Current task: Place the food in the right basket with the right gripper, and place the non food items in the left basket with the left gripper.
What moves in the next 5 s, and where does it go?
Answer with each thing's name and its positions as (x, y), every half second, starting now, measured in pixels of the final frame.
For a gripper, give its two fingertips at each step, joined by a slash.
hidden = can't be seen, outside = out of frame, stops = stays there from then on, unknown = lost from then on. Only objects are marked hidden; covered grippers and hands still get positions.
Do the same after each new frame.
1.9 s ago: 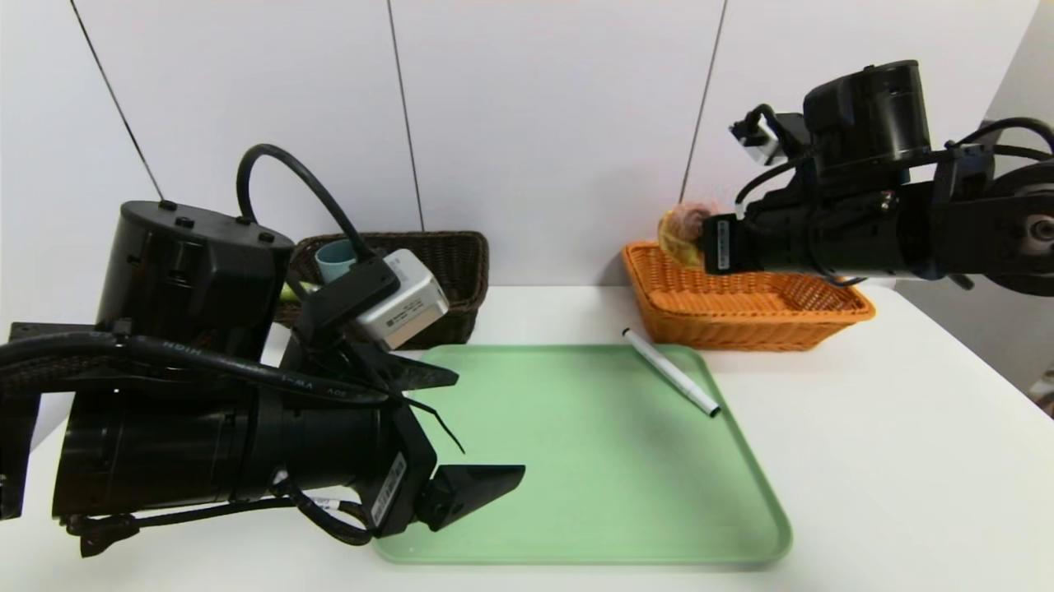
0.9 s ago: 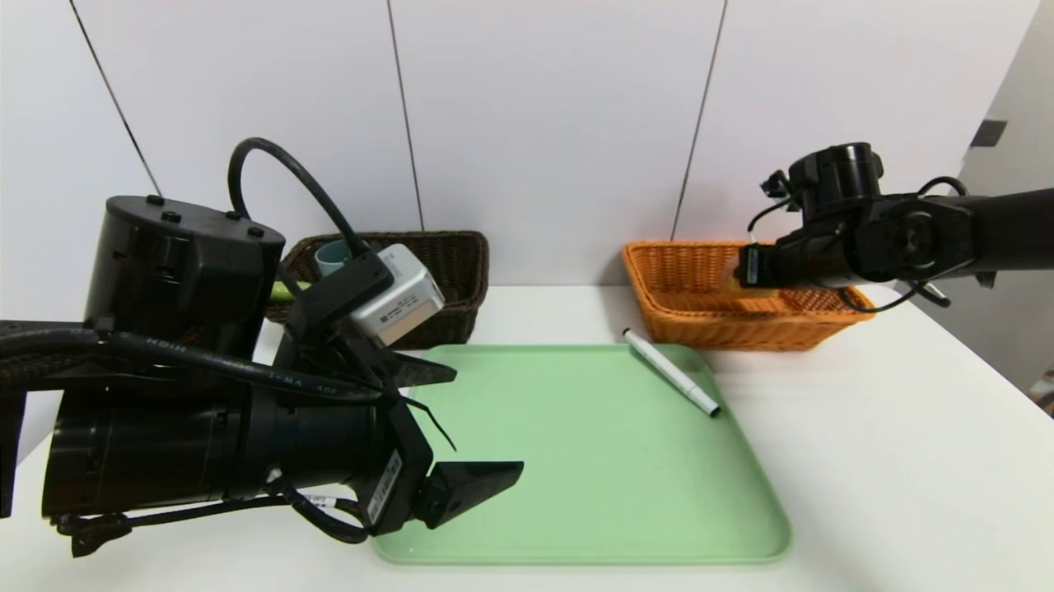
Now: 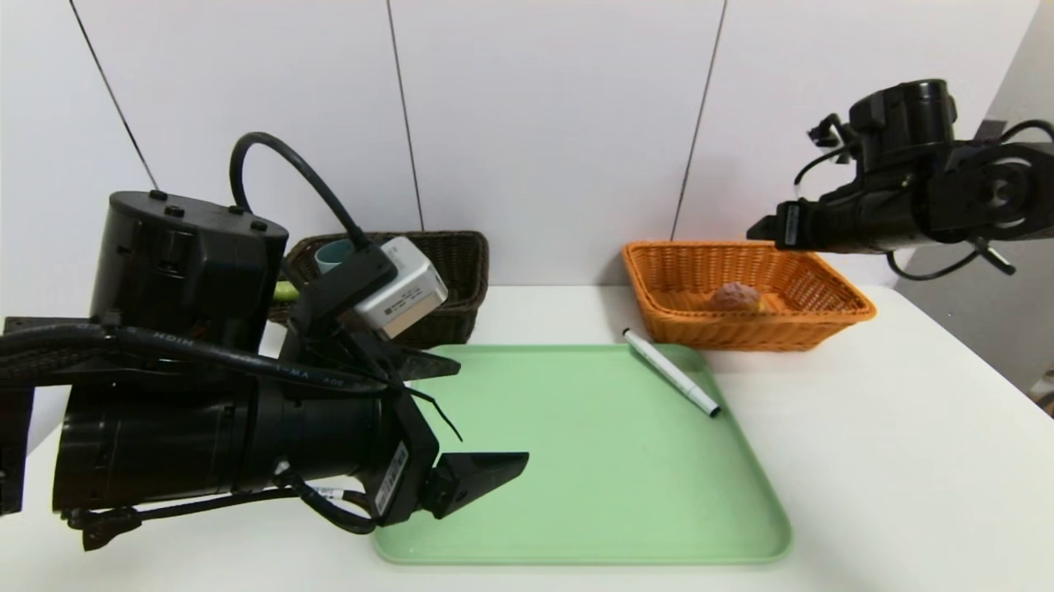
robot's left gripper: (451, 380)/(517, 465) (490, 338)/(559, 410) (549, 290)/(612, 352) (604, 339)/(670, 396) (612, 351)/(687, 394) (610, 354)/(686, 400) (530, 347)/(595, 407) (449, 367)/(509, 431) (384, 377)/(442, 445) (357, 375)/(416, 445) (353, 373)/(413, 443)
robot's right gripper: (751, 241)/(817, 243) (829, 225)/(922, 232) (926, 272)/(1045, 291) (967, 306)/outside (967, 317)/outside (945, 337)/outside (816, 382)/(923, 384) (715, 395)/(806, 389) (666, 384)/(745, 368) (636, 379)/(705, 358) (623, 387)/(690, 367)

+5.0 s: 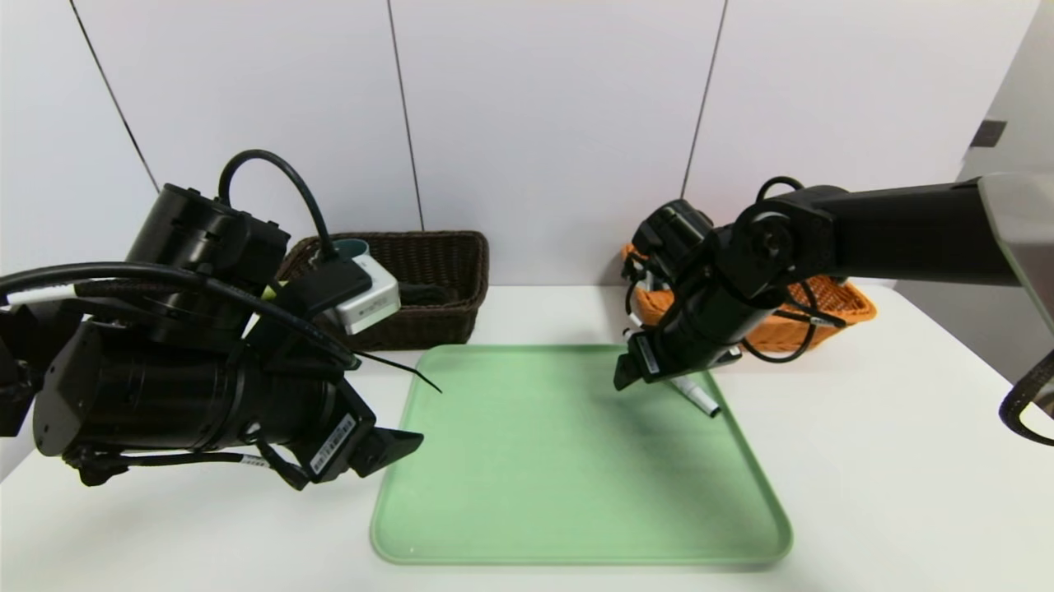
white marker pen: (672, 372) (672, 372) (672, 372) (665, 377) (657, 382) (637, 350) (586, 288) (524, 220) (484, 178) (438, 212) (423, 247)
robot's left gripper: (353, 373)/(413, 443) (349, 375)/(410, 445) (347, 372)/(407, 441) (345, 370)/(407, 438) (338, 367)/(400, 437) (317, 360)/(383, 432) (256, 338)/(330, 399) (218, 339)/(297, 392) (216, 360)/(295, 413) (207, 379)/(286, 434) (199, 408)/(279, 463)
robot's right gripper: (623, 387)/(690, 367) (627, 391)/(693, 373) (625, 395)/(691, 377) (645, 390)/(676, 382) (659, 387)/(665, 386) (652, 382)/(658, 380) (603, 298)/(610, 296) (532, 249)/(538, 246) (491, 199)/(497, 197) (447, 217)/(453, 214) (428, 265)/(436, 260)

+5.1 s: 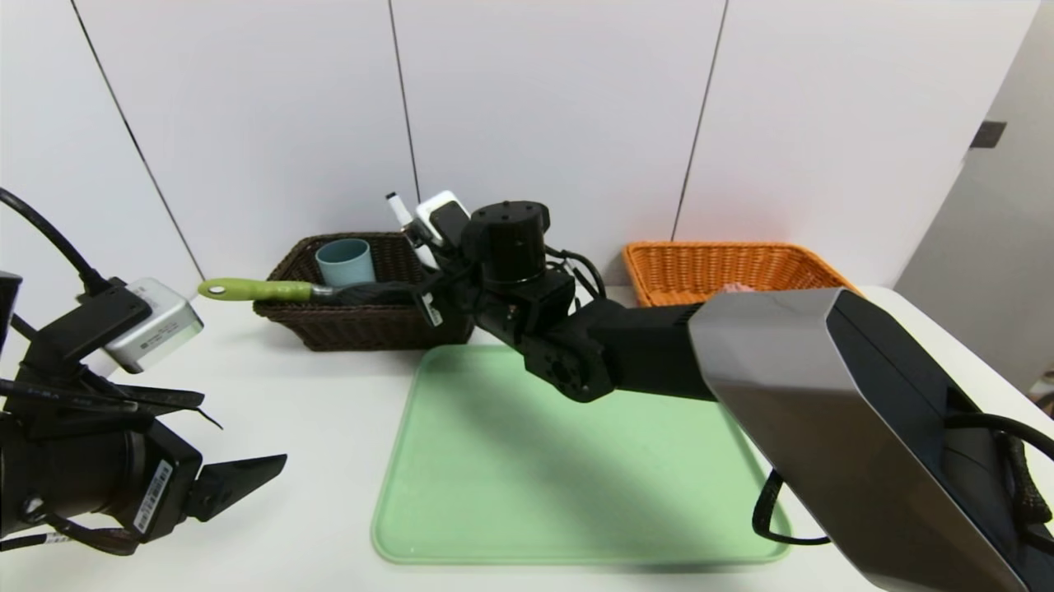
white marker pen: (422, 252) (403, 294) stops
robot's left gripper: (197, 411)/(278, 466) (187, 410)/(269, 466) (150, 391)/(241, 441) (35, 367)/(152, 409) outside/(90, 456) outside/(70, 535) outside outside outside outside outside
robot's right gripper: (424, 268)/(437, 260) (408, 272)/(453, 243) (451, 213)/(512, 185) (521, 205)/(595, 193) (643, 246)/(739, 230) (875, 340)/(988, 309) outside outside outside outside outside

